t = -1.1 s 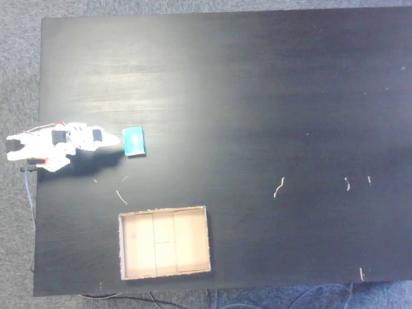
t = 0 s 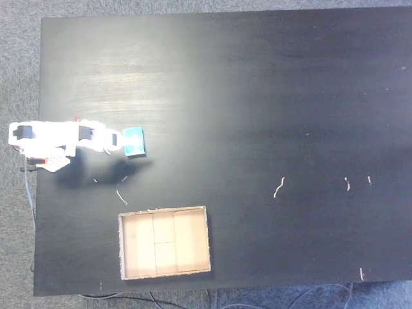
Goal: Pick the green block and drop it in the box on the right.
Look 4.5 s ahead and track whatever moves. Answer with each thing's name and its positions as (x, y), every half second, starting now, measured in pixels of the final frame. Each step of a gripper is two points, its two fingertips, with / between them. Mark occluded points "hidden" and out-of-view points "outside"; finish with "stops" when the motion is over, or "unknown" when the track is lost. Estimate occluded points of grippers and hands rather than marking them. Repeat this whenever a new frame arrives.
teal green block: (134, 141) (133, 175) (132, 209) (134, 237) (146, 241) (159, 245) stops
gripper: (118, 147)/(139, 146) (120, 149)/(144, 146) (134, 156)/(145, 155) (136, 248)/(141, 253) (142, 242)/(159, 253) (119, 143)/(124, 142) (118, 145)/(118, 145) (121, 144)/(121, 144) (121, 137)/(121, 137) (121, 138)/(121, 138)

